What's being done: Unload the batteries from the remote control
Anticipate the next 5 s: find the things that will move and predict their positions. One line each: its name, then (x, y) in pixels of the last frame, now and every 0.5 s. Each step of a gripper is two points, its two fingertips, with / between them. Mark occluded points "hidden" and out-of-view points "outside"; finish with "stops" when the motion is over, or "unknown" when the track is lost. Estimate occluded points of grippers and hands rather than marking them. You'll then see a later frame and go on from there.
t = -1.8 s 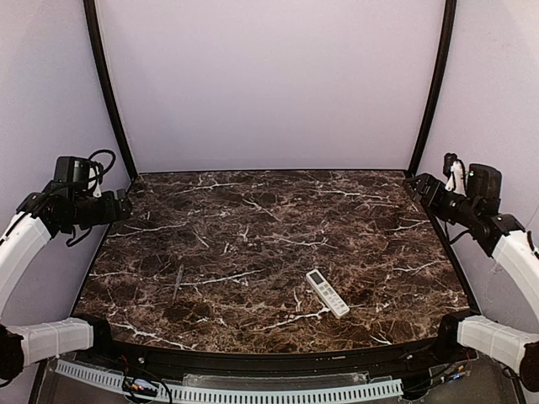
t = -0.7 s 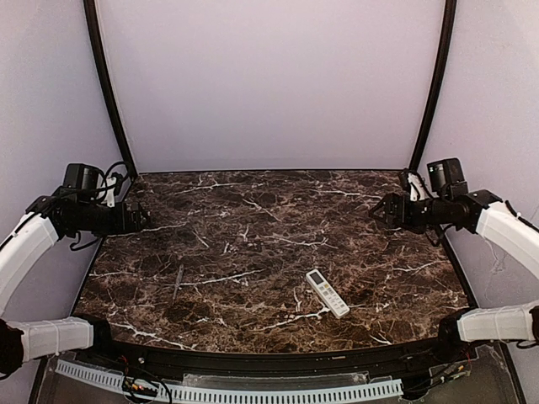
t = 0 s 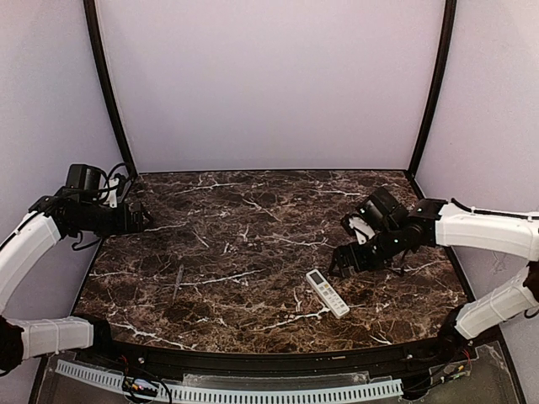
white remote control: (328, 293) (328, 293) (328, 293) (328, 293) (328, 293) (324, 288) (310, 278) (288, 266) (269, 252) (261, 247) (258, 251)
robot's left gripper: (125, 226)/(153, 221) (126, 226)/(153, 220) (126, 226)/(153, 220) (126, 225)/(153, 220) (126, 225)/(153, 220) (127, 225)/(155, 220) (133, 223)/(159, 214) (175, 224)/(186, 215) (209, 218)/(207, 215) (233, 229)/(227, 228) (247, 230)/(243, 230)
robot's right gripper: (330, 272)/(359, 267) (313, 301)/(343, 287) (319, 308)/(346, 294) (326, 313)/(346, 302) (331, 310)/(343, 303) (328, 309)/(338, 303) (317, 295)/(327, 289) (293, 289)/(302, 284) (277, 271)/(281, 268) (268, 273)/(270, 271) (265, 274)/(267, 273)

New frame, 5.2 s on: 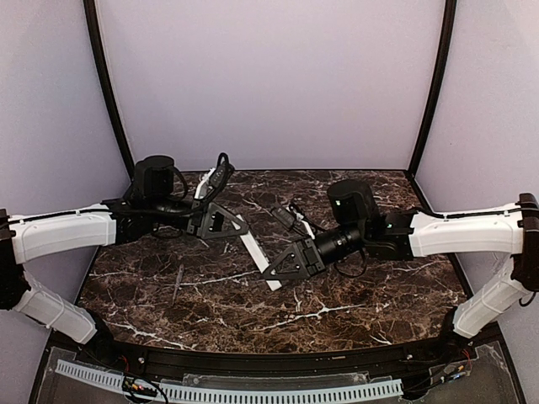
white remote control: (258, 252) (259, 252) (259, 244) (259, 235) (260, 230) (261, 229) (260, 220) (260, 223) (260, 226) (260, 231) (282, 221)
white battery cover: hidden hidden hidden (276, 247) (280, 242) (281, 241) (282, 231) (282, 233) (282, 237) (282, 240) (304, 227)
robot's left gripper: (250, 230)/(247, 230) (251, 230)/(250, 229) (245, 226)/(250, 220) (242, 219)/(247, 208) (243, 222)/(246, 210) (243, 223)/(245, 210) (244, 217)/(244, 204) (243, 218)/(244, 205) (242, 221)/(243, 208) (231, 227)/(234, 205) (212, 220)/(224, 216)
robot's right gripper: (265, 276)/(267, 275) (264, 276)/(268, 272) (265, 255)/(280, 244) (271, 241)/(286, 227) (270, 243)/(282, 231) (270, 240)/(277, 232) (267, 242)/(277, 231) (268, 241)/(280, 229) (273, 237)/(277, 232) (271, 242)/(275, 238) (299, 229)/(301, 227)

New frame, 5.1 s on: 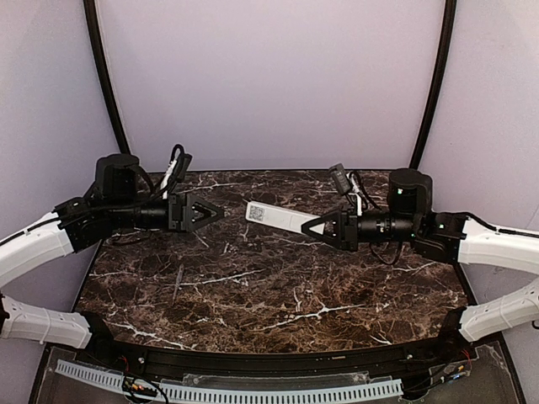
white remote control: (286, 219) (279, 236) (271, 235) (265, 228) (264, 218) (260, 217) (258, 215) (255, 216) (255, 220) (257, 203) (267, 204)
white battery cover: (308, 225) (306, 238) (297, 237) (291, 230) (289, 222) (284, 221) (281, 220) (278, 220) (279, 225) (278, 206) (288, 206)
robot's left gripper: (211, 215)/(224, 214) (233, 220)/(235, 226) (243, 219)/(233, 226) (247, 220)/(240, 220) (247, 217)/(240, 215) (247, 218)/(241, 216) (247, 218)/(242, 217) (246, 218)/(244, 218) (245, 220)/(246, 220) (247, 204)/(249, 203) (259, 206)/(260, 203)
robot's right gripper: (303, 228)/(305, 226) (301, 242)/(301, 241) (293, 242)/(292, 240) (288, 234)/(287, 233) (286, 225)/(285, 225) (278, 226)/(278, 225) (277, 223)/(277, 223) (274, 224)/(274, 224) (281, 216)/(286, 214) (289, 215)/(300, 217) (288, 211)/(305, 217)

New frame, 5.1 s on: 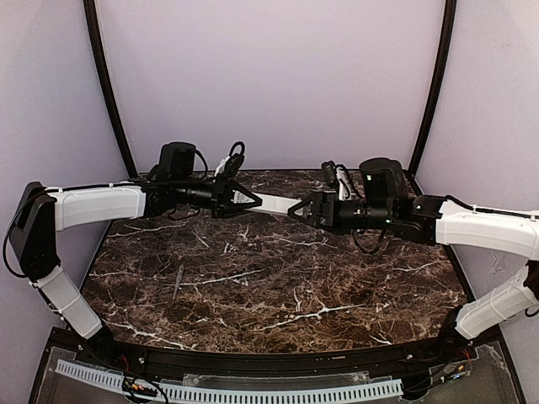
white remote control: (269, 204) (270, 205) (270, 208) (270, 210) (270, 210) (269, 211) (268, 211) (270, 213) stops
white battery cover: (290, 206) (291, 208) (291, 211) (291, 215) (292, 215) (292, 215) (292, 215) (293, 217) stops
robot's left gripper: (259, 207)/(261, 204) (260, 209)/(260, 205) (259, 211)/(260, 207) (261, 213)/(262, 210) (262, 214)/(263, 211) (262, 215)/(263, 212) (261, 216)/(262, 213) (260, 216)/(260, 212) (264, 218)/(265, 215) stops
robot's right gripper: (289, 212)/(307, 218) (282, 207)/(300, 215) (284, 209)/(297, 214) (282, 207)/(295, 213) (281, 207)/(292, 212) (279, 209)/(290, 214) (280, 210)/(288, 215) (280, 210)/(287, 214) (279, 210)/(291, 217) (281, 211)/(293, 218) (281, 216)/(294, 222)

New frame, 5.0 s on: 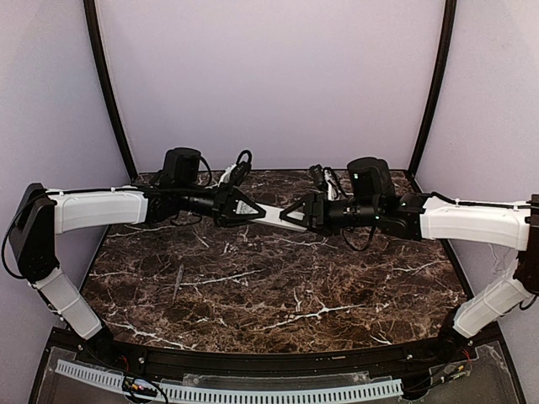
robot's right gripper: (282, 216)/(294, 222) (283, 216)/(296, 222) (282, 217)/(296, 223) (287, 210)/(300, 217) (296, 215)/(307, 220) (301, 217)/(310, 222) (304, 215)/(313, 220) (306, 218)/(310, 220) (307, 217)/(307, 217) (307, 217)/(307, 217) (312, 218)/(313, 218)

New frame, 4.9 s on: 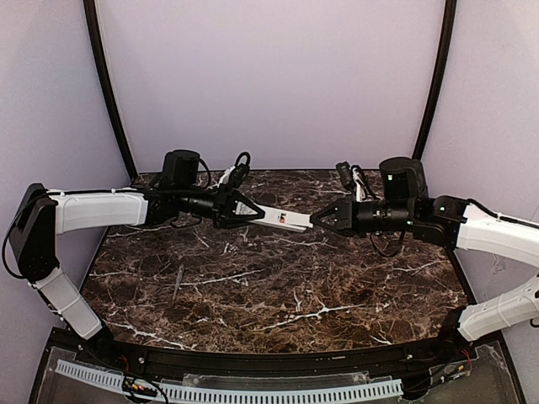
white remote control: (271, 216) (271, 218) (265, 222) (250, 228) (236, 233) (228, 231) (223, 228) (223, 229) (225, 231) (233, 235) (243, 243)
white battery cover: (299, 220) (306, 219) (324, 214) (335, 210) hidden hidden (348, 263) stops
robot's left gripper: (262, 220)/(264, 216) (262, 221)/(263, 217) (258, 224)/(259, 221) (238, 230)/(241, 230) (226, 232)/(230, 233) (219, 230)/(223, 230) (214, 228)/(218, 228) (213, 229)/(217, 229) (215, 231)/(219, 231) (221, 231)/(224, 231) (231, 244)/(233, 242)
robot's right gripper: (312, 218)/(313, 218) (315, 217)/(315, 217) (330, 209)/(330, 209) (339, 210)/(339, 210) (350, 231)/(350, 231) (355, 254)/(355, 254) (341, 262)/(342, 261) (331, 266)/(341, 261) (325, 260)/(345, 251) (314, 252)/(337, 247) (310, 251)/(329, 249)

